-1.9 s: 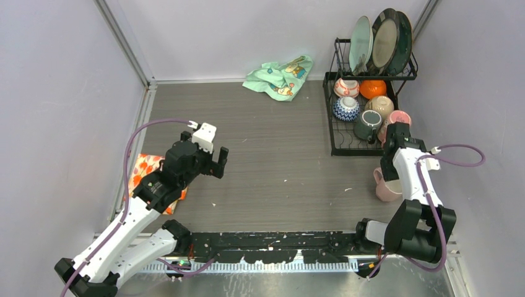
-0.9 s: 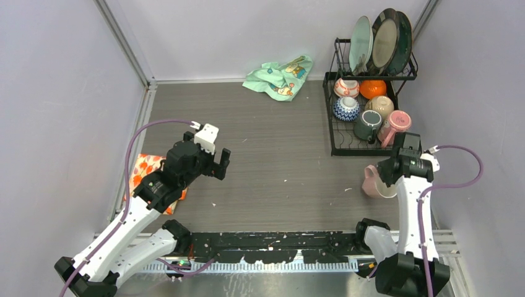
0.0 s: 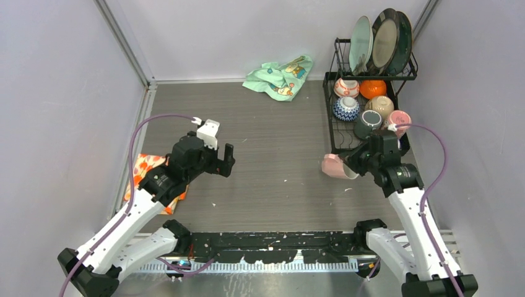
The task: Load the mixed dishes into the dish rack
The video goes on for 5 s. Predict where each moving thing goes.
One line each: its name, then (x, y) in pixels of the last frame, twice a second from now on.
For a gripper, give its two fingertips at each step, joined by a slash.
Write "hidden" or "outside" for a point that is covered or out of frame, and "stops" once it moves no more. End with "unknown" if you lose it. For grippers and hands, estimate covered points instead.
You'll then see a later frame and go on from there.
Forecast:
pale pink mug: (339, 167) (313, 148) (292, 145) (284, 152) (278, 156) (270, 159) (259, 156) (253, 150) (248, 144) (247, 143) (247, 140)
left gripper: (230, 145)/(194, 133) (252, 166)/(233, 141) (258, 167)/(241, 139) (254, 166)/(237, 138) (245, 171)/(245, 153) (241, 173)/(249, 160) (246, 169)/(250, 154) (248, 166)/(250, 151) (248, 161)/(250, 152) stops
right gripper: (339, 157)/(344, 164) (310, 142)/(314, 148) (292, 142)/(296, 146) (281, 147)/(285, 151) (277, 152)/(280, 156) (270, 156)/(273, 161) (258, 156)/(263, 160) (252, 151)/(256, 156) (249, 147)/(253, 152) (252, 148)/(254, 152) (273, 144)/(263, 152)

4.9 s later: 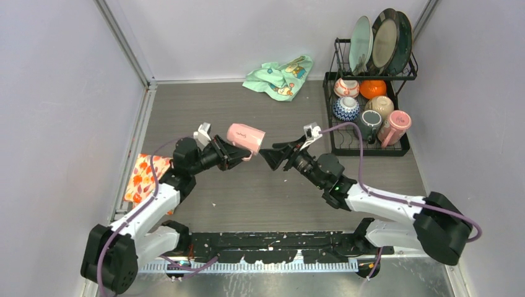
pale pink mug: (245, 139) (260, 140) (267, 149) (271, 161) (274, 165) stops
left gripper: (245, 159)/(249, 153) (256, 159)/(253, 152) (263, 165)/(262, 159) (274, 175)/(270, 172) (279, 178)/(273, 177) (284, 176)/(278, 162) (247, 151)/(236, 126) (221, 148)/(210, 133) (208, 148)/(196, 143) (204, 148)/(192, 147) (204, 148)/(193, 147)
right gripper: (272, 144)/(259, 151) (280, 143)/(289, 162) (300, 145)/(307, 163) (310, 149)/(315, 167) (312, 151)/(316, 169) (303, 154)/(308, 170) (287, 161)/(293, 174) (275, 166)/(279, 175) (273, 173)/(280, 177) (273, 178)/(281, 180) (275, 180)/(280, 180)

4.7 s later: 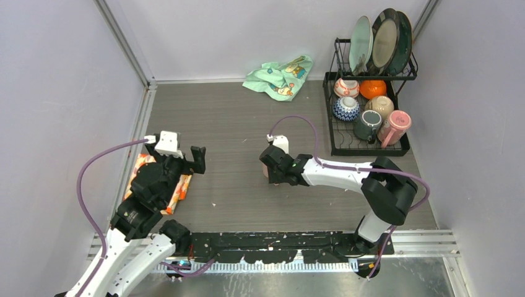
pale pink mug: (275, 166) (275, 166) (277, 153) (295, 134) (335, 117) (348, 116) (348, 126) stops
left gripper: (204, 148)/(193, 147) (204, 148)/(194, 148) (204, 148)/(194, 148) (205, 149)/(194, 148) (206, 149)/(194, 148) (206, 149)/(194, 148) (206, 149)/(194, 148) (206, 149)/(194, 148) (207, 149)/(196, 147) (216, 153)/(205, 145) (225, 157)/(207, 143)
right gripper: (274, 180)/(281, 180) (275, 180)/(280, 180) (277, 169)/(282, 170) (294, 152)/(299, 153) (332, 135)/(337, 137) (344, 133)/(348, 135) (343, 139)/(348, 141) (342, 139)/(349, 141) (336, 131)/(349, 138) (332, 128)/(347, 139) (327, 151)/(340, 168)

